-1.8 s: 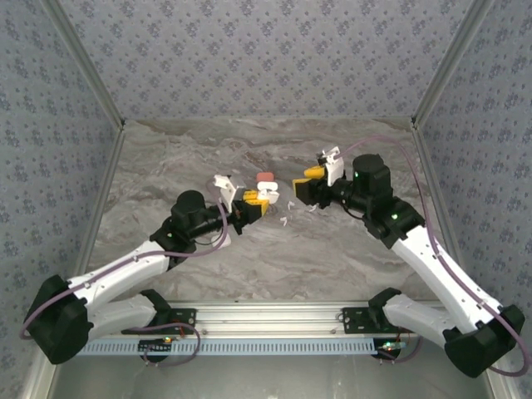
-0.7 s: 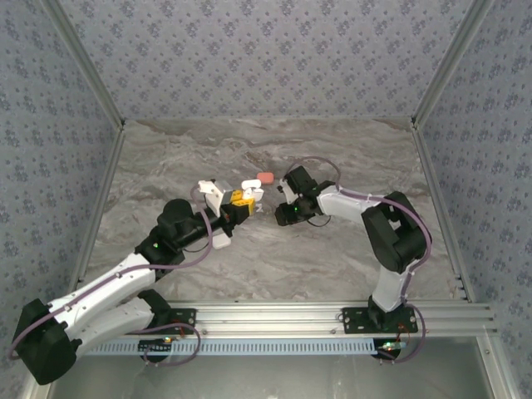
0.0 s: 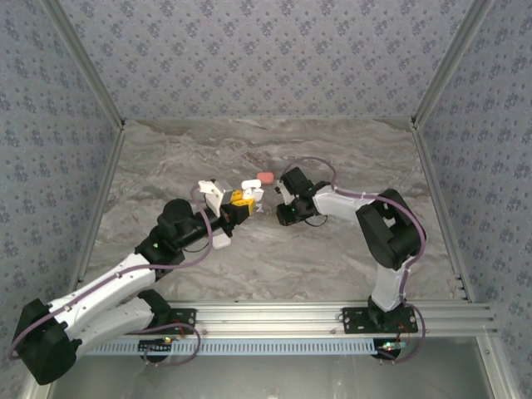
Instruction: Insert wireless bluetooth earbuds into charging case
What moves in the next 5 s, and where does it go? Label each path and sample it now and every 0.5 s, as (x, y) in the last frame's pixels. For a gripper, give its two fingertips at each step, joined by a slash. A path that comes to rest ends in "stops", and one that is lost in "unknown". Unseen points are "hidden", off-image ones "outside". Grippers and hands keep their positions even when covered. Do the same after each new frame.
white charging case: (252, 190) (258, 196) (268, 198) (274, 199) (274, 199) (274, 199) (275, 198) (275, 196) (275, 197) (274, 198) (260, 185)
robot's left gripper: (249, 196)/(253, 199) (256, 200)/(258, 204) (270, 202)/(272, 206) (272, 204)/(274, 207) (272, 204)/(274, 207) (273, 204)/(275, 207) (273, 201)/(275, 204) (273, 200)/(275, 204) (273, 201)/(275, 204) (272, 201)/(274, 204) (255, 184)/(258, 186)
robot's right gripper: (280, 217)/(285, 216) (292, 190)/(296, 187) (289, 185)/(293, 180) (282, 191)/(286, 186) (281, 195)/(284, 190) (280, 200)/(285, 191) (287, 194)/(303, 172) (271, 202)/(282, 185) (273, 205)/(281, 186) (275, 204)/(287, 184) (301, 183)/(328, 175)

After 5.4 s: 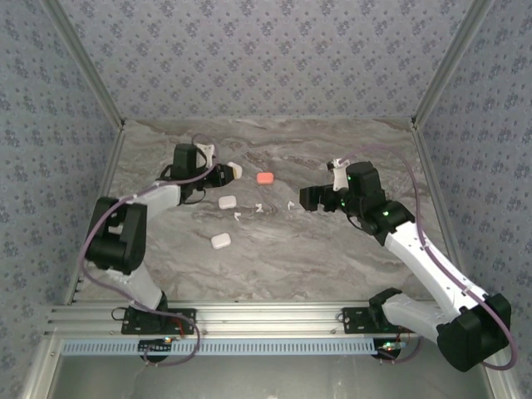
white charging case: (234, 170) (241, 180) (242, 180) (243, 180) (243, 180) (243, 180) (243, 180) (243, 180) (243, 180) (243, 180) hidden
white charging case: (220, 241) (220, 241) (220, 241) (220, 241) (220, 241) (220, 241) (220, 241) (219, 240) (220, 242) (264, 189) (278, 180)
robot's left gripper: (233, 172)/(236, 172) (241, 182)/(243, 181) (238, 181)/(246, 177) (225, 173)/(243, 168) (196, 179)/(219, 175) (167, 195)/(192, 186) (156, 210)/(183, 197) (156, 212)/(182, 199) (158, 213)/(183, 200) (196, 189)/(214, 184) (251, 175)/(263, 182)
robot's right gripper: (302, 190)/(329, 185) (302, 194)/(329, 189) (302, 193)/(329, 189) (308, 190)/(334, 185) (278, 217)/(296, 194) (241, 238)/(241, 208) (227, 246)/(224, 223) (224, 245)/(221, 229) (224, 244)/(223, 233) (268, 195)/(273, 182) (280, 188)/(286, 175)

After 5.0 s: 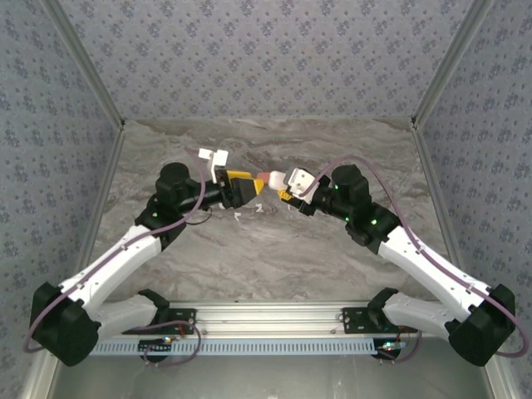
white charging case: (278, 180) (278, 181) (278, 181) (280, 186) (280, 190) (277, 189) (277, 188) (276, 187) (269, 188) (264, 189) (264, 190)
robot's left gripper: (251, 175)/(262, 182) (275, 179)/(282, 185) (279, 183)/(282, 185) (280, 185)/(282, 188) (279, 190)/(281, 195) (278, 189)/(280, 193) (278, 190)/(280, 194) (274, 191)/(277, 195) (264, 190)/(268, 195) stops
robot's right gripper: (280, 187)/(286, 175) (278, 189)/(284, 176) (277, 189)/(285, 174) (288, 194)/(305, 164) (287, 193)/(300, 170) (286, 185)/(298, 166) (287, 174)/(300, 157) (306, 166)/(323, 152) (299, 193)/(313, 189) (283, 198)/(294, 194) (284, 199)/(292, 196)

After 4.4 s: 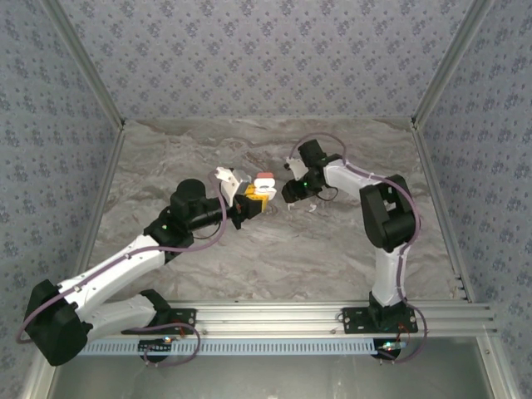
white earbud: (290, 205) (290, 205) (290, 205) hidden hidden (279, 183) (265, 186) (263, 188) (263, 192) stops
robot's right gripper: (285, 196)/(296, 192) (283, 199)/(292, 195) (284, 203)/(291, 200) (287, 206)/(290, 204) (294, 176)/(296, 174) (280, 177)/(282, 174) (267, 182)/(269, 179) (263, 191)/(267, 184) (285, 171)/(297, 160) (310, 193)/(325, 190) (311, 204)/(322, 203)

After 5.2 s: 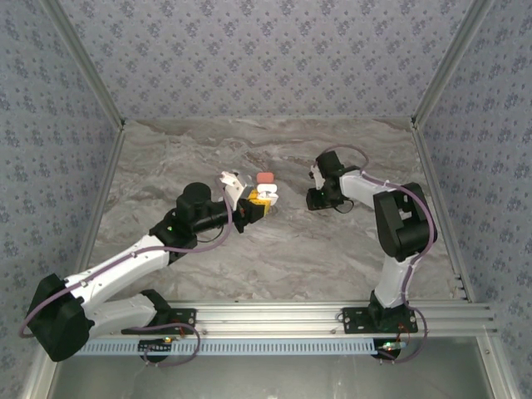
white charging case: (267, 195) (267, 195) (272, 193) (278, 192) stops
white earbud: (263, 195) (263, 195) (268, 193) (273, 192) stops
white earbud: hidden hidden hidden (301, 170) (291, 180) (288, 185) (287, 187) (286, 191) stops
robot's left gripper: (266, 197)/(270, 201) (266, 197)/(269, 201) (267, 195)/(270, 199) (278, 195)/(281, 199) (282, 195)/(283, 199) (282, 195)/(283, 199) (282, 194)/(283, 198) (282, 195)/(284, 198) (281, 194)/(283, 198) (278, 192)/(280, 197) (278, 191)/(280, 195)
robot's right gripper: (311, 204)/(319, 202) (310, 203)/(315, 203) (311, 181)/(316, 179) (300, 173)/(303, 168) (290, 182)/(293, 176) (288, 186)/(291, 181) (288, 189)/(290, 183) (287, 192)/(291, 184) (286, 194)/(292, 180) (290, 186)/(303, 164) (275, 201)/(281, 181)

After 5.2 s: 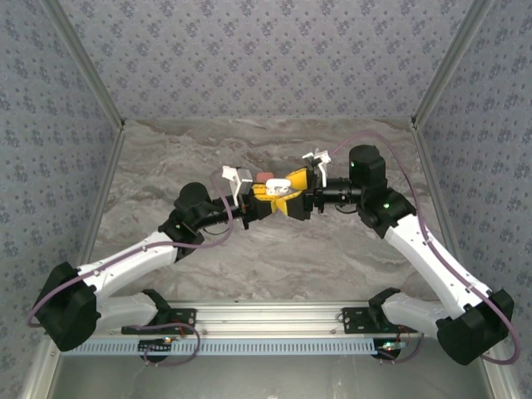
white charging case: (278, 190) (281, 192) (285, 188) (292, 175) (292, 179) (292, 179) (293, 179) (293, 179) hidden hidden hidden
robot's left gripper: (278, 191)/(280, 196) (279, 191)/(281, 196) (285, 188)/(288, 190) (293, 175)/(297, 175) (293, 179)/(297, 178) (289, 178)/(298, 176) (284, 164)/(295, 162) (234, 162)/(250, 159) (186, 185)/(205, 175) (177, 208)/(197, 196) (175, 213)/(196, 200)
robot's right gripper: (276, 202)/(282, 182) (279, 205)/(290, 183) (314, 181)/(339, 168) (316, 180)/(340, 171) (317, 181)/(341, 172) (317, 183)/(342, 175) (317, 185)/(342, 177) (298, 201)/(320, 186) (253, 207)/(259, 178) (233, 204)/(233, 185) (227, 206)/(227, 189)

